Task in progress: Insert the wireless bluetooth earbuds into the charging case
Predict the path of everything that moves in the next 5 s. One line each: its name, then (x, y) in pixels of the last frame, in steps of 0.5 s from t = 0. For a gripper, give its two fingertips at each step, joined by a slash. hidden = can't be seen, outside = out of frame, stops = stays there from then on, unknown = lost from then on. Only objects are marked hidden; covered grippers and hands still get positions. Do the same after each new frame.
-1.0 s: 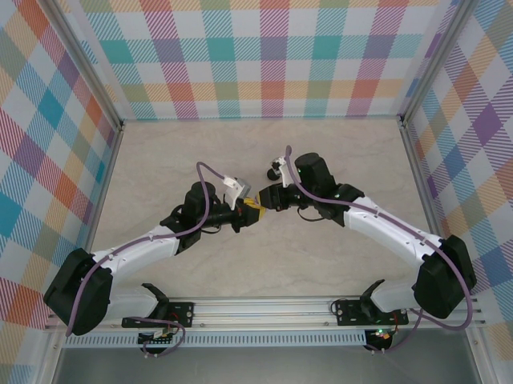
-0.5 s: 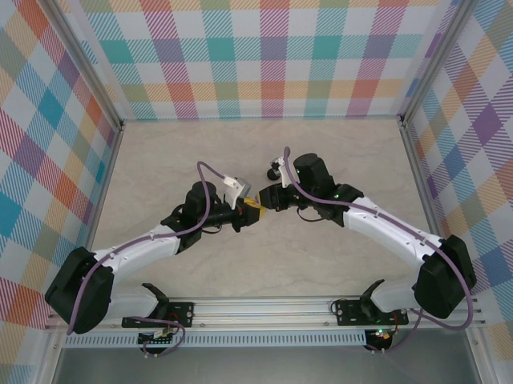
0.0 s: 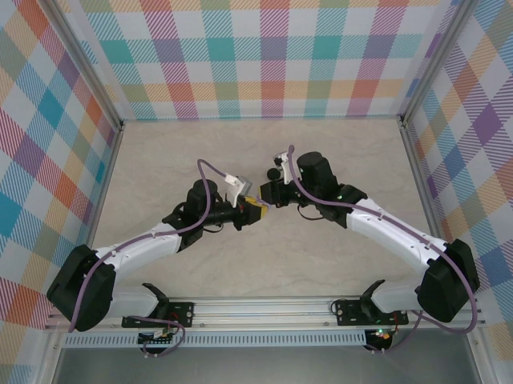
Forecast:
robot's right gripper: (258, 190)/(263, 189) (258, 191)/(263, 189) (259, 192)/(263, 191) (259, 193)/(264, 191) (258, 194)/(264, 191) (262, 191)/(271, 187) (285, 186)/(293, 185) (279, 194)/(284, 194) (273, 197)/(277, 196) stops

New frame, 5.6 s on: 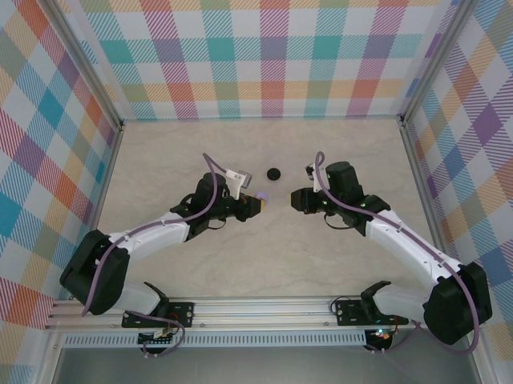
purple charging case: (261, 198) (263, 199) (271, 200) (275, 199) stops
robot's left gripper: (259, 201)/(262, 203) (263, 202)/(267, 201) (272, 201)/(275, 200) (274, 201)/(277, 200) (266, 200)/(280, 197) (241, 194)/(260, 193) (203, 186)/(228, 187) (172, 188)/(202, 189) (159, 187)/(188, 185) (159, 192)/(186, 189) (166, 190)/(193, 189)
robot's right gripper: (290, 198)/(295, 197) (293, 200)/(298, 199) (293, 202)/(299, 201) (293, 202)/(299, 201) (293, 203)/(300, 202) (305, 199)/(315, 198) (328, 192)/(341, 191) (350, 190)/(367, 191) (357, 189)/(379, 193) (353, 188)/(379, 193) (346, 182)/(373, 185)

